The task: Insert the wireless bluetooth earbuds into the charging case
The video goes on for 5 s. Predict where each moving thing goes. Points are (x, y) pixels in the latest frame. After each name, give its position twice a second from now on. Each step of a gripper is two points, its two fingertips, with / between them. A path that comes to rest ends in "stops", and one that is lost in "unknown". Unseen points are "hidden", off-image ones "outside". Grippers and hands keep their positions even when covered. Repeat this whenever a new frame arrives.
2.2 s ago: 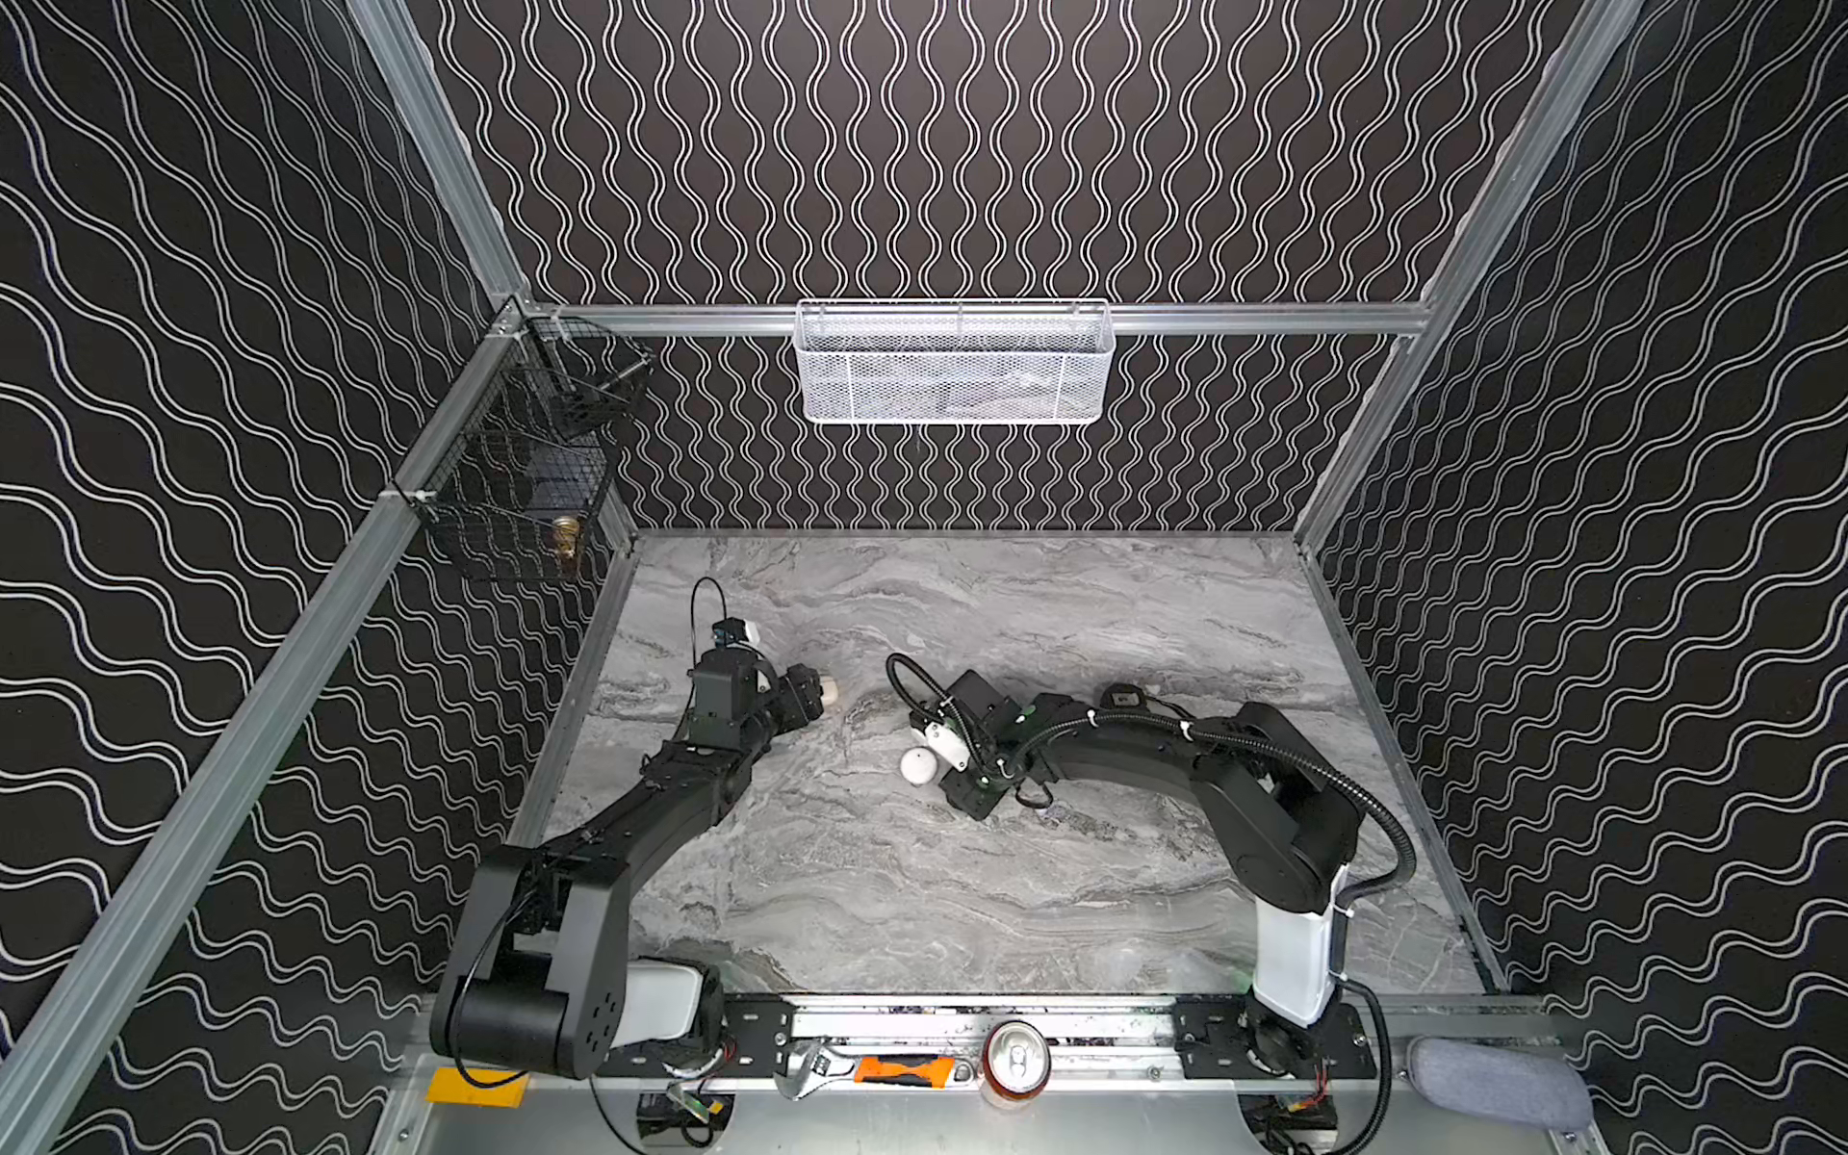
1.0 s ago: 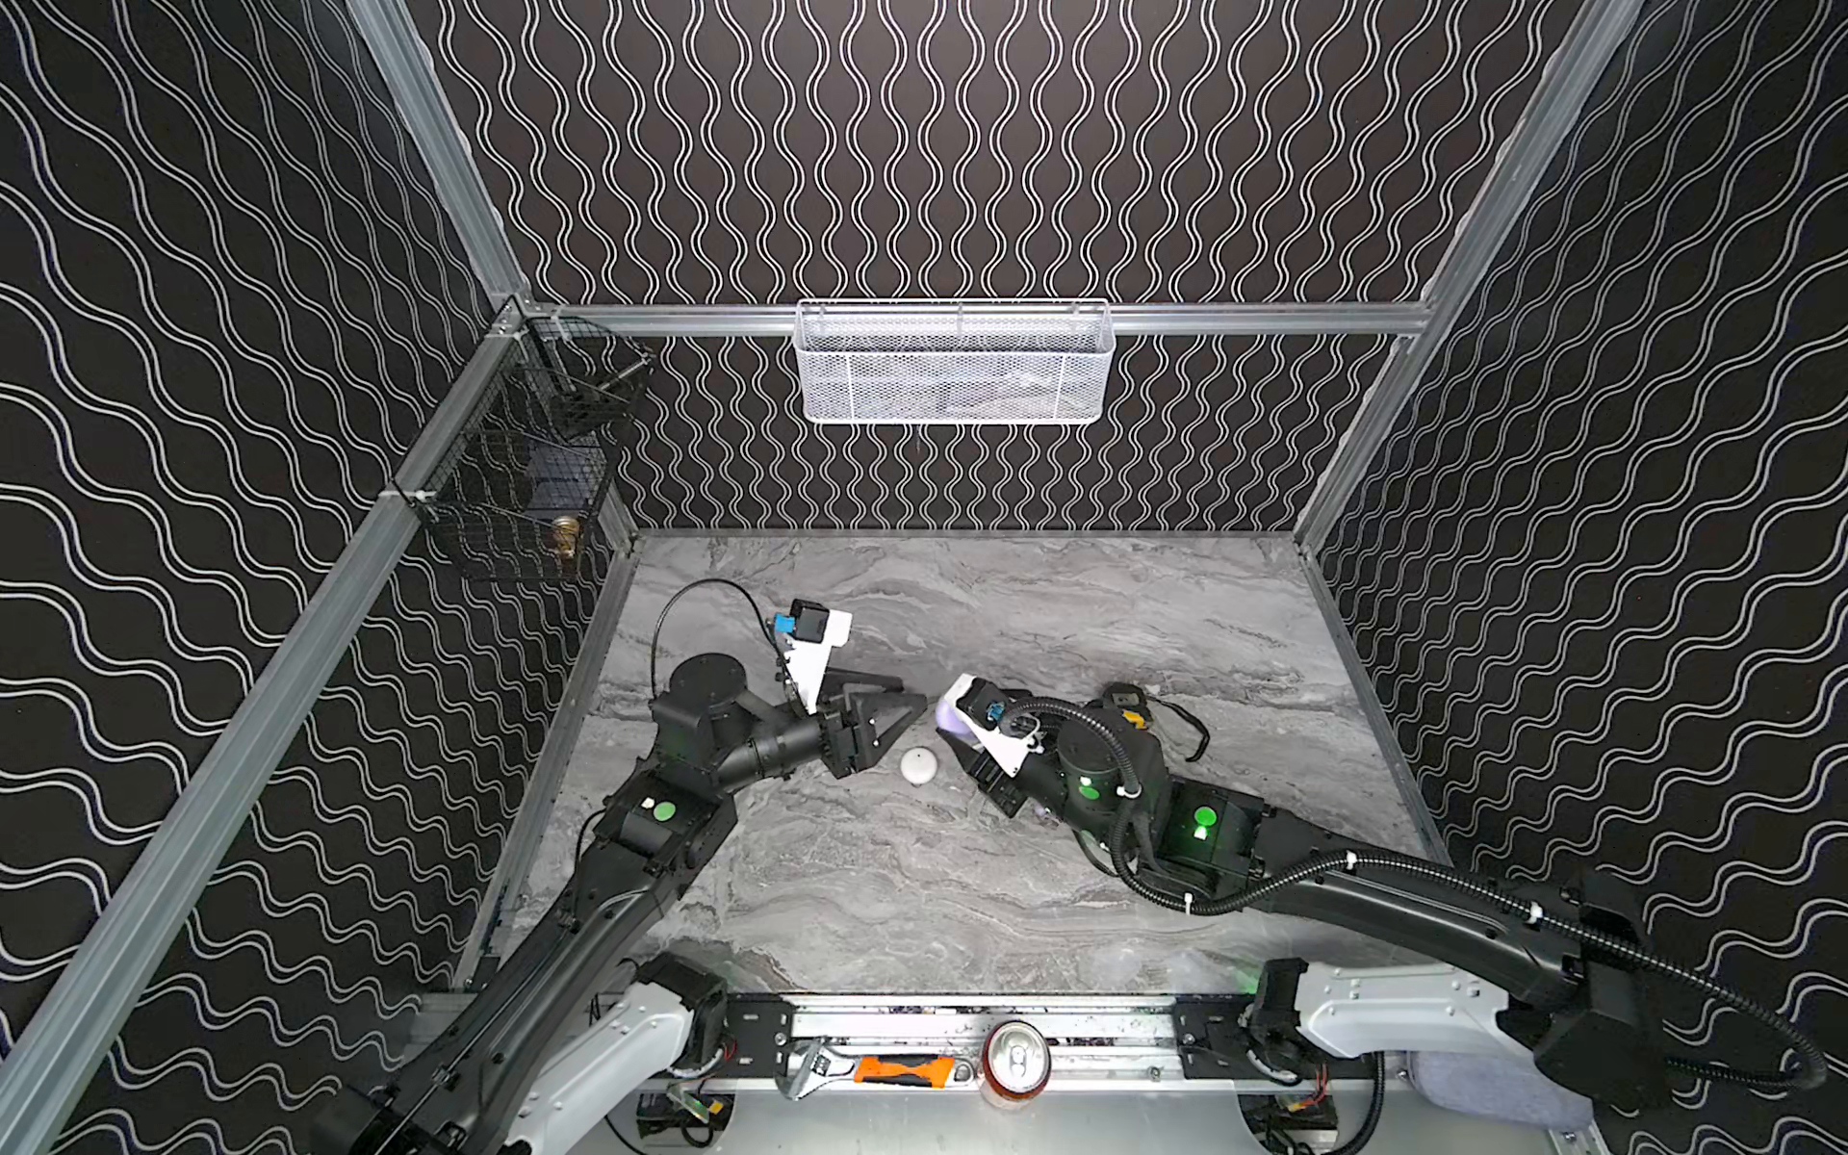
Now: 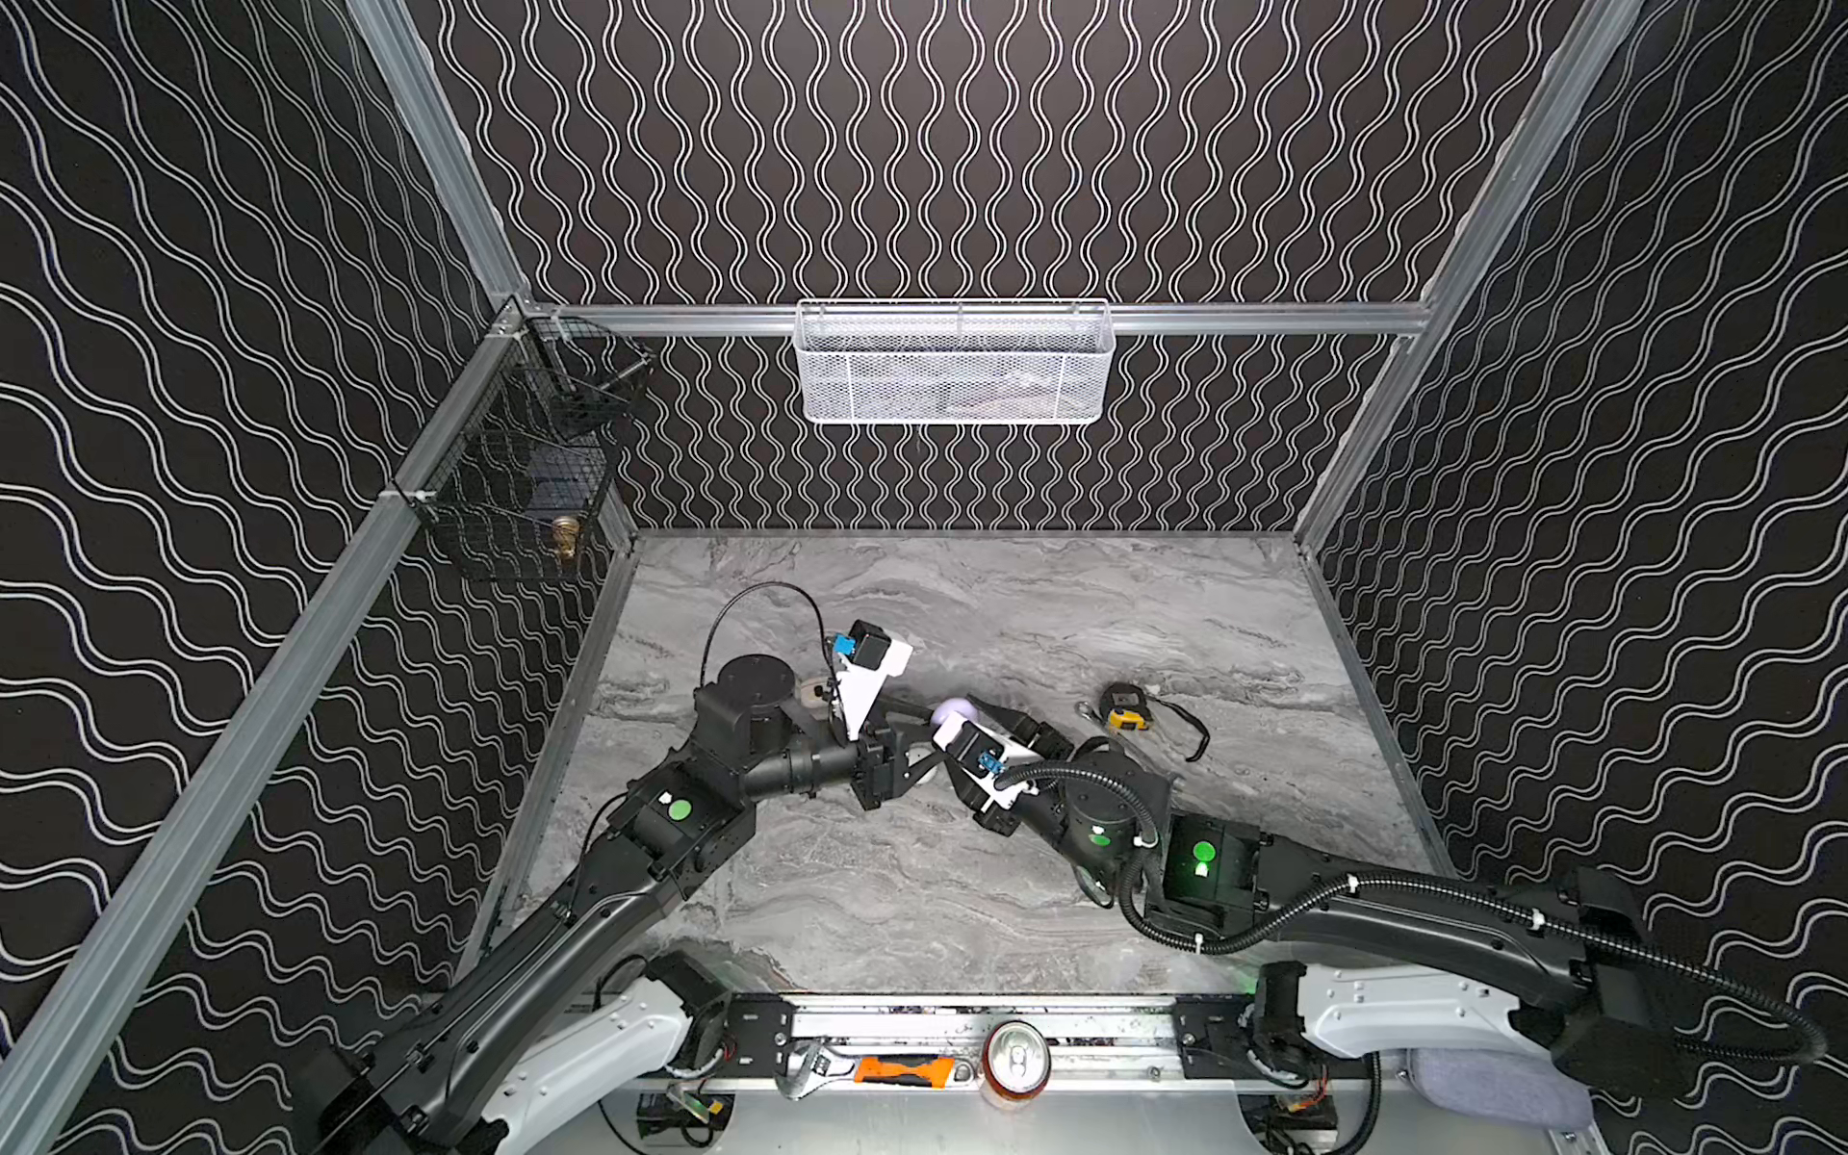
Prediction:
purple charging case: (953, 713) (959, 713) (966, 713) (960, 736) (966, 751) (976, 762) (976, 762) (966, 754) (955, 746) stops
robot's left gripper: (944, 720)/(960, 738) (945, 721)/(956, 734) (956, 722)/(960, 726) (949, 720)/(955, 727) (959, 763)/(963, 775) (967, 766)/(970, 778) (969, 770)/(972, 783) (945, 752)/(949, 763) stops
robot's right gripper: (939, 739)/(965, 701) (940, 735)/(968, 698) (939, 741)/(982, 688) (972, 789)/(1013, 730) (992, 759)/(1023, 713) (974, 767)/(997, 722) (986, 736)/(1014, 697) (1048, 663)/(1091, 654) (1022, 749)/(1056, 738) (1013, 760)/(1047, 750) (1006, 775)/(1039, 764)

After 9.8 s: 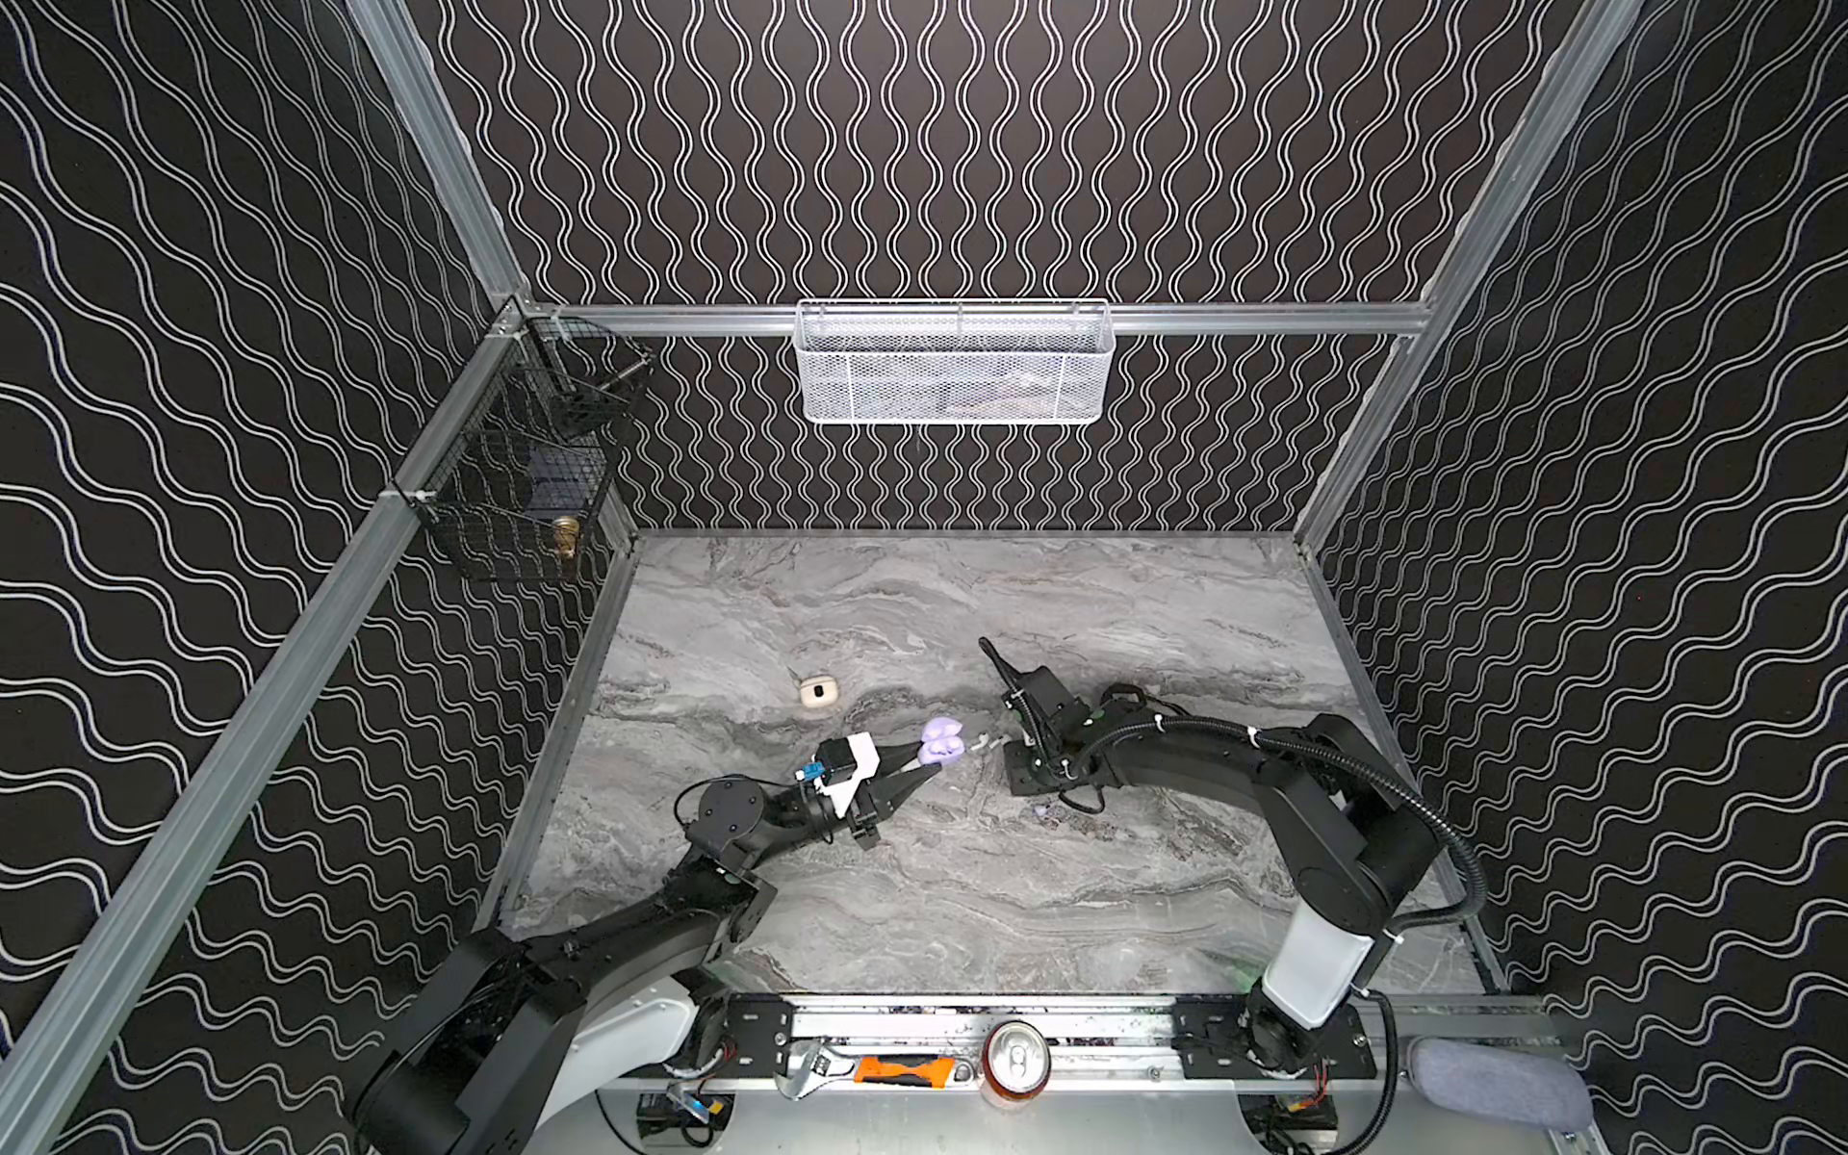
purple earbud: (1028, 803) hidden hidden hidden hidden hidden hidden hidden (997, 686) (963, 699) (942, 697)
robot's right gripper: (1015, 775)/(1032, 771) (1019, 789)/(1048, 782) (1006, 801)/(1028, 795) (1009, 801)/(1038, 794) (1010, 787)/(1036, 780) (1017, 786)/(1031, 782) (1021, 784)/(1031, 782) (1021, 706)/(1030, 704) (995, 694)/(1001, 688) (966, 713)/(969, 703) (941, 707)/(945, 697)

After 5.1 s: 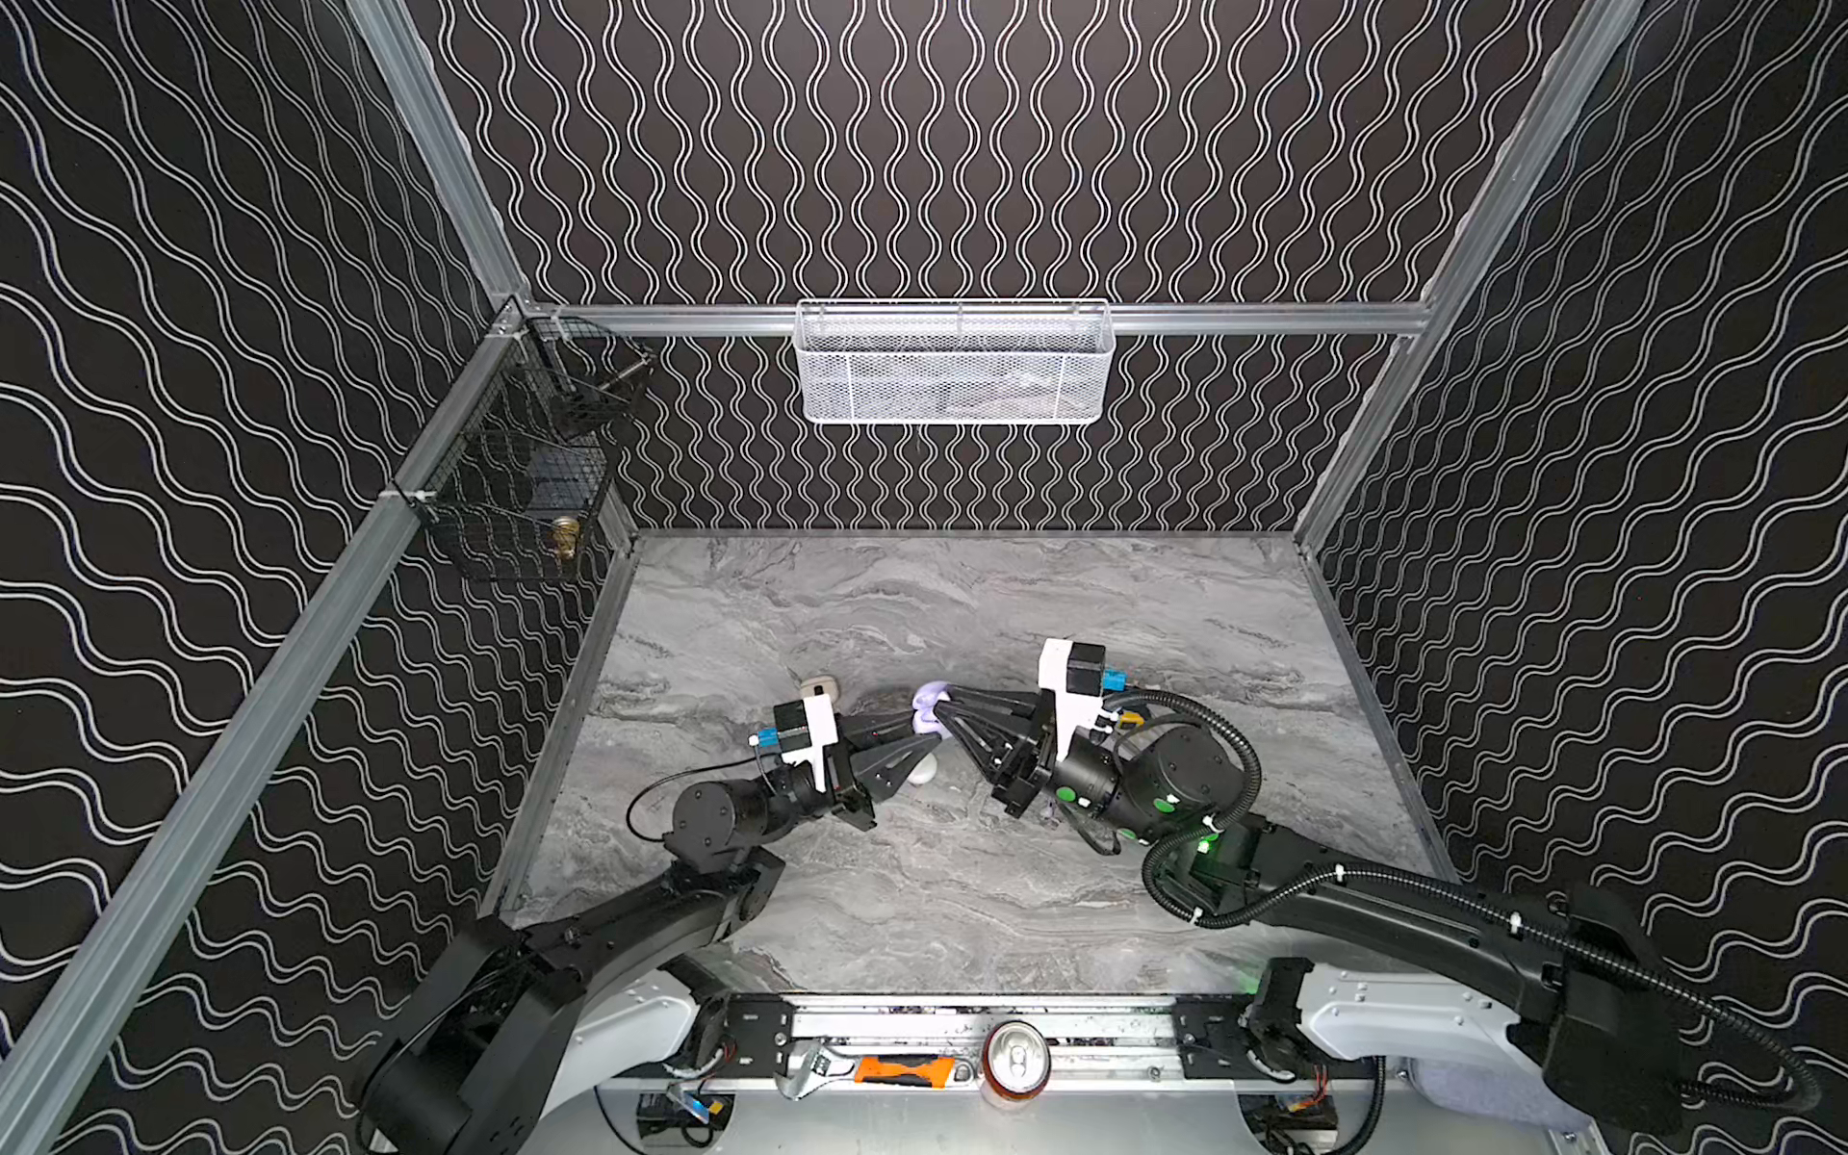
purple charging case: (933, 707) (932, 707) (930, 707) (930, 710) (930, 713) (927, 713) (925, 713) (925, 719) (931, 732) stops
purple earbud: (938, 696) (930, 695) (932, 690) (932, 694) (935, 702) (935, 708) (935, 715) (936, 722) (940, 737) stops
robot's right gripper: (940, 703)/(945, 694) (928, 706)/(933, 696) (933, 693)/(939, 684) (932, 704)/(938, 695) (931, 713)/(938, 705) (927, 724)/(942, 706) (926, 730)/(950, 700) (935, 720)/(955, 697) (961, 724)/(969, 720) (967, 729)/(974, 726) (951, 736)/(955, 734)

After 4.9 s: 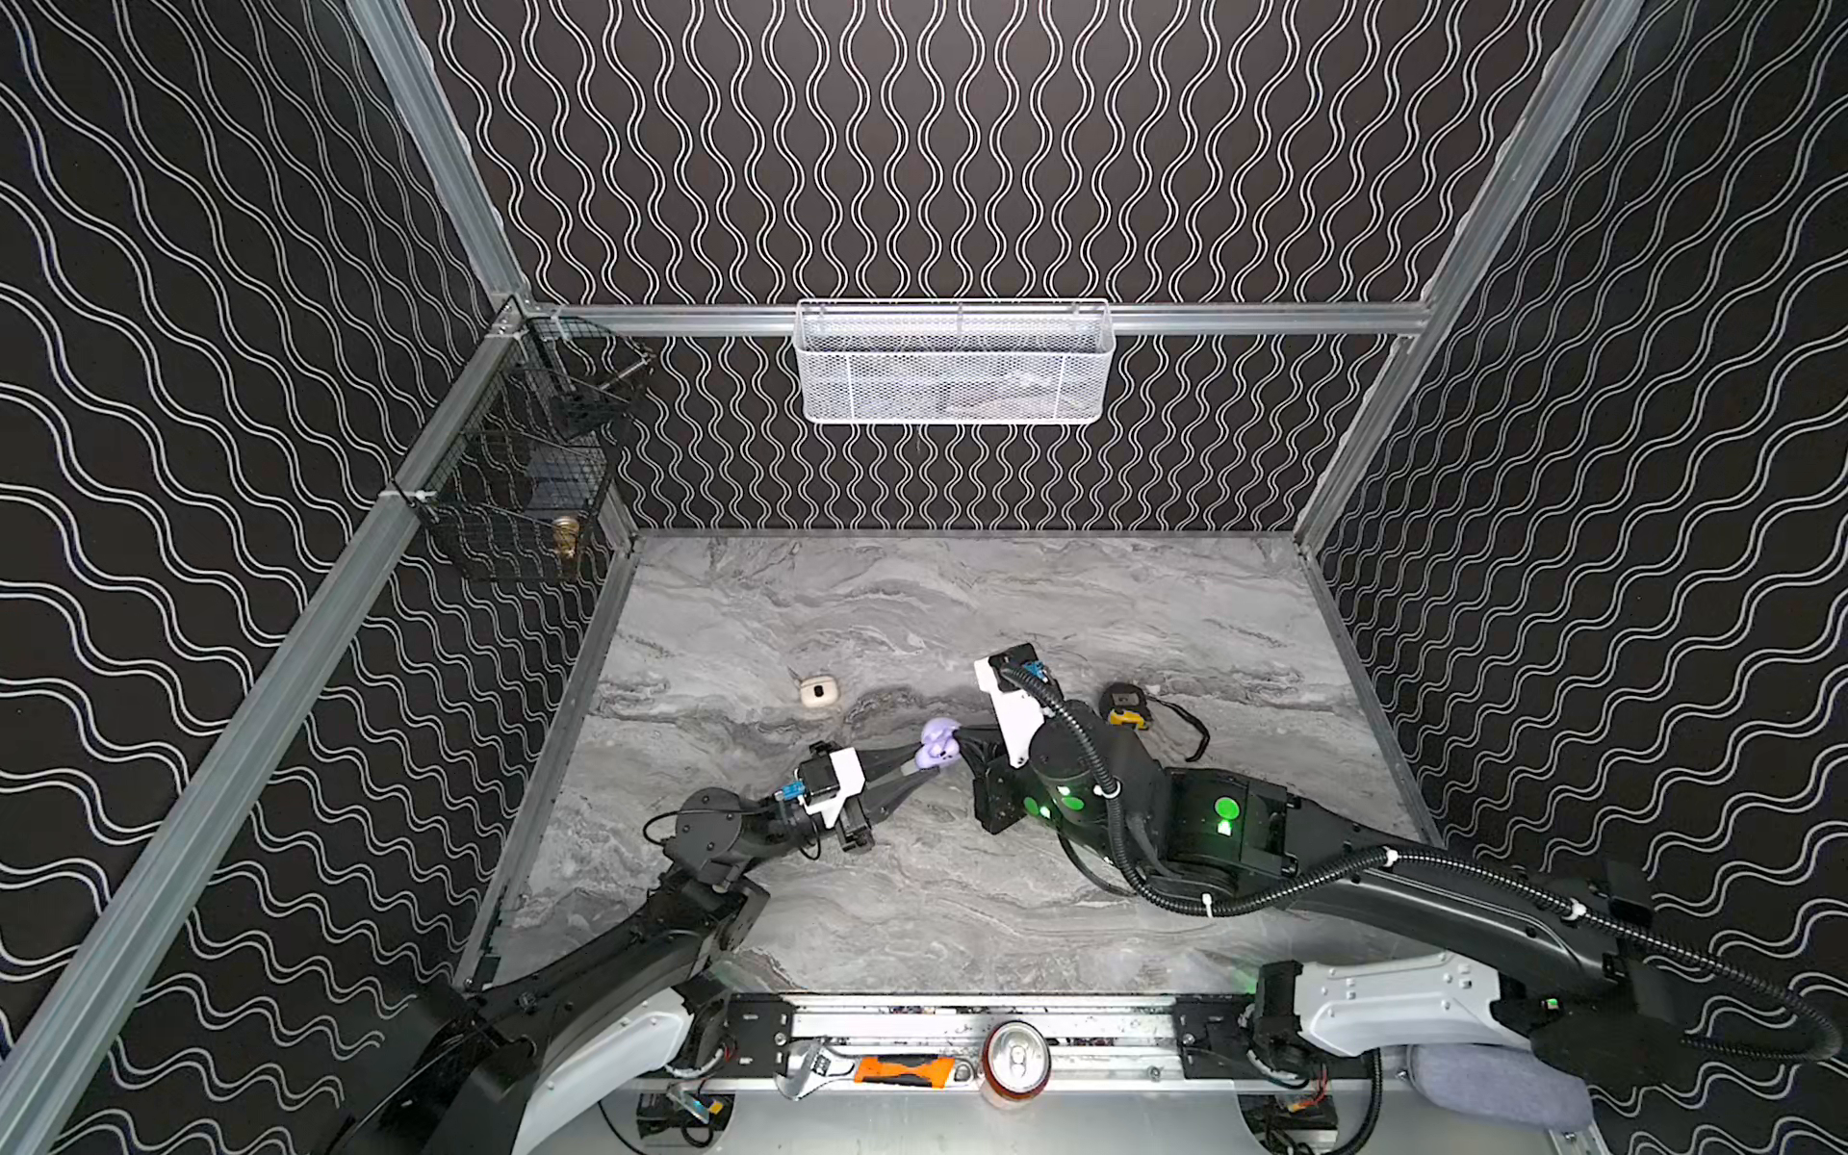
robot's right gripper: (953, 737)/(957, 734) (946, 732)/(954, 726) (950, 735)/(972, 713) (1055, 684)/(1099, 674) (1039, 809)/(1086, 803) (1036, 811)/(1075, 806) (1045, 807)/(1075, 802) (1074, 823)/(1105, 821) (1067, 784)/(1098, 783) (1041, 796)/(1073, 791) (1042, 809)/(1070, 803)

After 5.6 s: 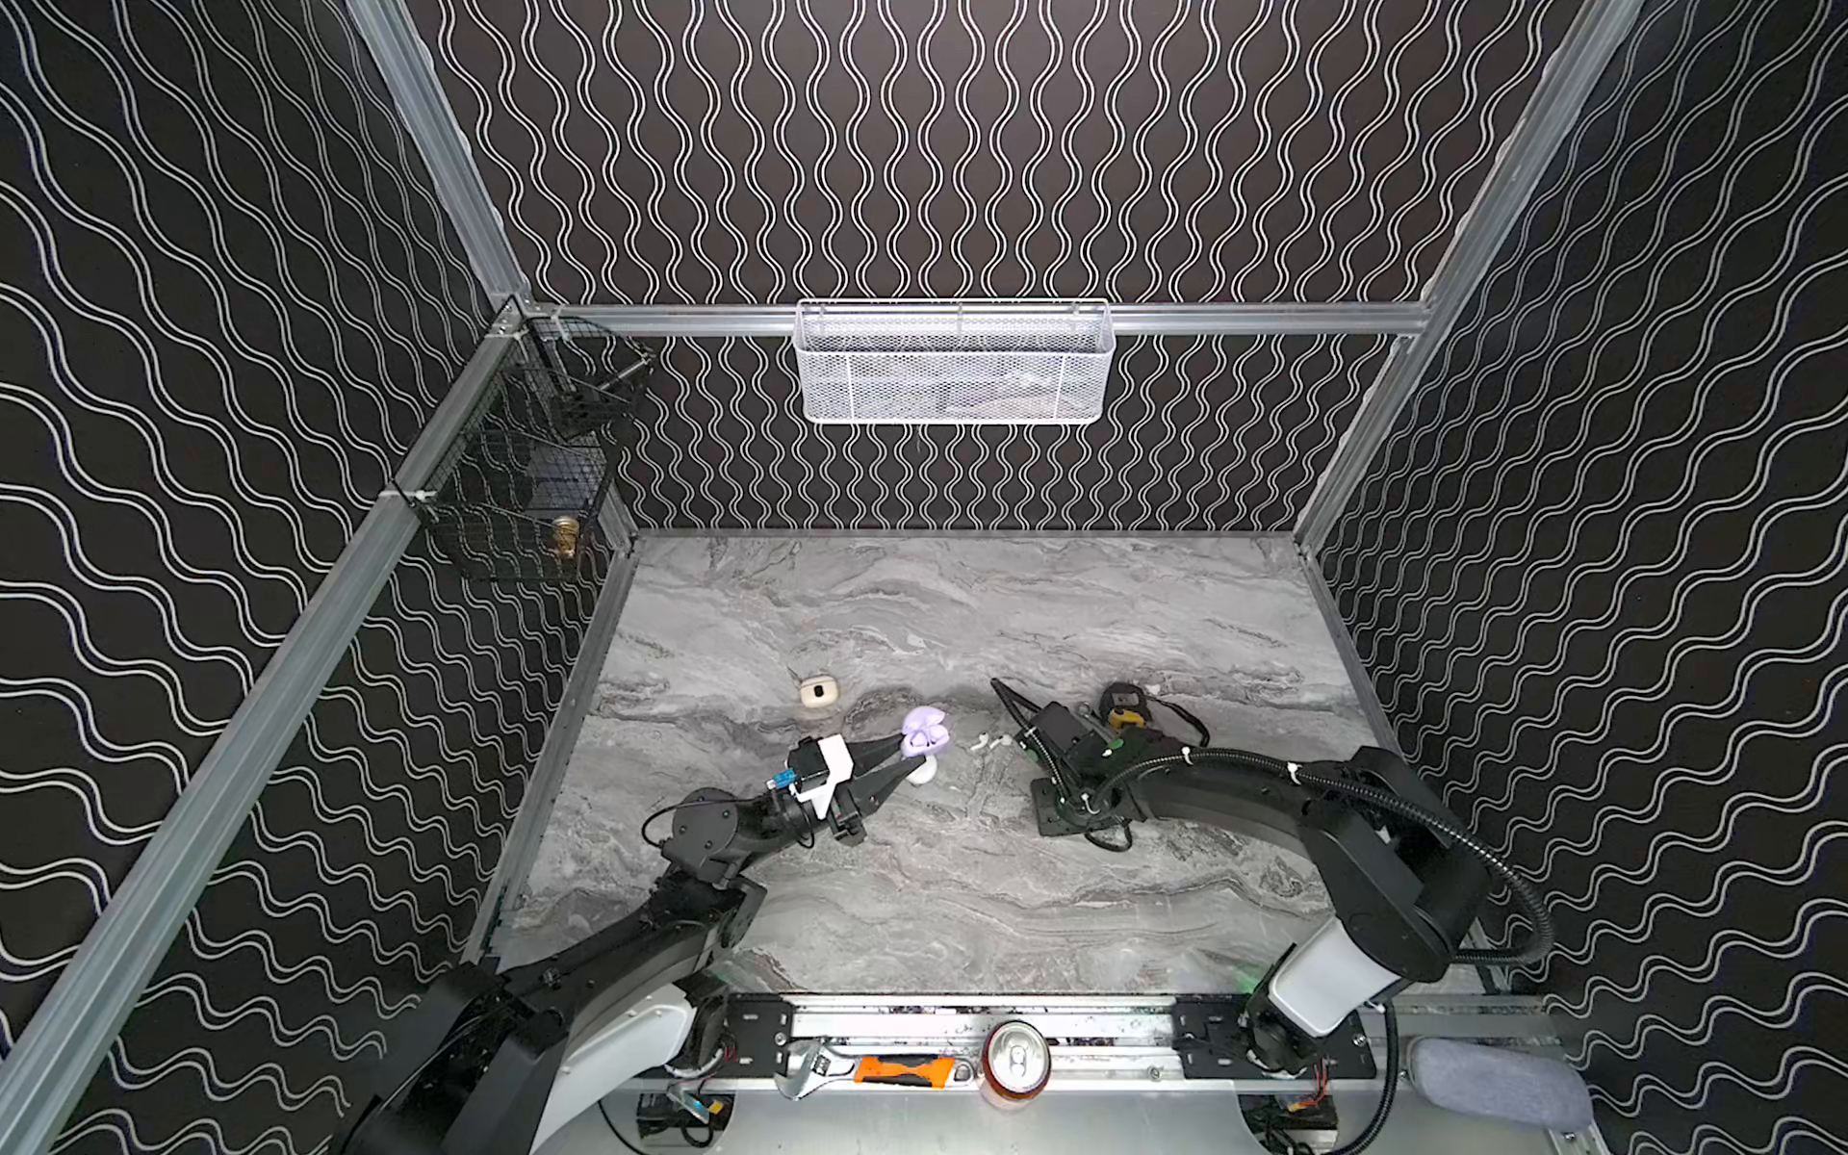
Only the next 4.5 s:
purple charging case: (924, 731) (925, 733) (923, 737) (912, 740) (898, 736) (889, 736) stops
purple earbud: (933, 736) (934, 739) (932, 743) (921, 746) (907, 742) (898, 742) (895, 742) hidden hidden hidden
robot's right gripper: (1051, 813)/(1070, 809) (1054, 807)/(1065, 805) (1058, 794)/(1067, 793) (960, 707)/(968, 706) (918, 713)/(926, 711) (903, 718)/(911, 716) (903, 721)/(910, 720) (897, 719)/(905, 718) (896, 727)/(904, 726) (888, 734)/(909, 733)

